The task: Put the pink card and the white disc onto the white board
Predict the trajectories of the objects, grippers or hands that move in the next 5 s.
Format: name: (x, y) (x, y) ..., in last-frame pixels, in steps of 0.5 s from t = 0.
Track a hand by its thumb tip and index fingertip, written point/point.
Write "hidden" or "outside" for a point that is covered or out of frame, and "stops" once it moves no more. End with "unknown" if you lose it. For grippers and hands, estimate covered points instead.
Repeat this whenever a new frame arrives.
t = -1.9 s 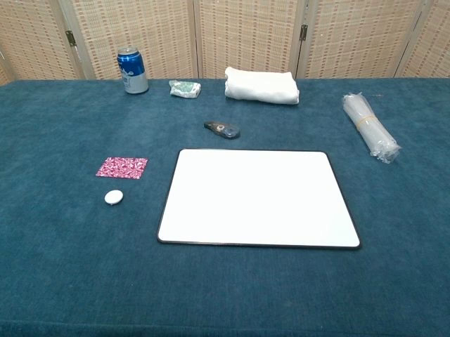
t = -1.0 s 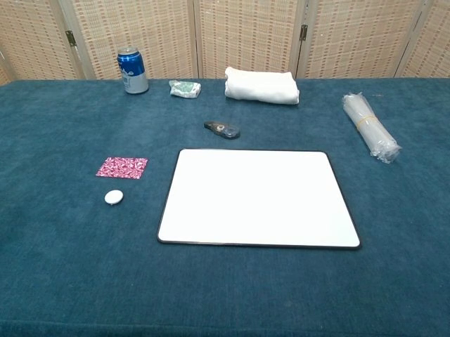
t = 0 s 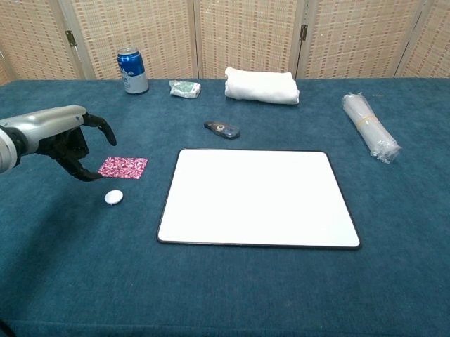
pink patterned card: (122, 168) (122, 168) (122, 168) (122, 168) (121, 168) (118, 169) (135, 163) (189, 168) (240, 185) (252, 198) (252, 198)
robot hand: (101, 176)/(115, 145) (107, 174)/(117, 147) (115, 180)/(124, 154) (122, 180)/(131, 156) (121, 180)/(128, 157) (119, 180)/(124, 159) (134, 175)/(141, 152) (188, 181)/(196, 156) (239, 198)/(248, 168) (240, 203)/(252, 162) (164, 207)/(177, 171)

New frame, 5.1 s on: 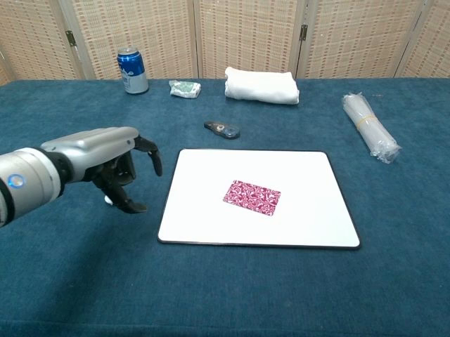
white disc: (114, 197) (114, 197) (114, 197) (114, 197) (111, 199) (117, 197) (152, 187) (232, 196) (264, 192) (276, 193) (264, 187)
robot hand: (146, 209)/(160, 175) (134, 211)/(145, 184) (124, 201)/(132, 183) (118, 204)/(126, 187) (115, 209)/(118, 193) (121, 208)/(124, 192) (156, 198)/(159, 180) (236, 209)/(240, 189) (268, 204)/(271, 186) (279, 204)/(282, 187) (266, 197)/(269, 182)

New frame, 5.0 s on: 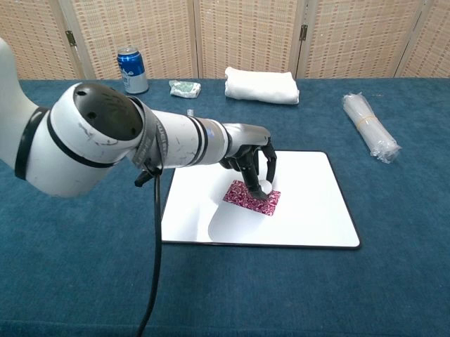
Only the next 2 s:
white disc: (264, 187) (251, 188) (249, 192) stops
robot hand: (266, 197)/(269, 182) (254, 198)/(257, 183) (252, 197)/(262, 180) (180, 150)/(205, 116) outside

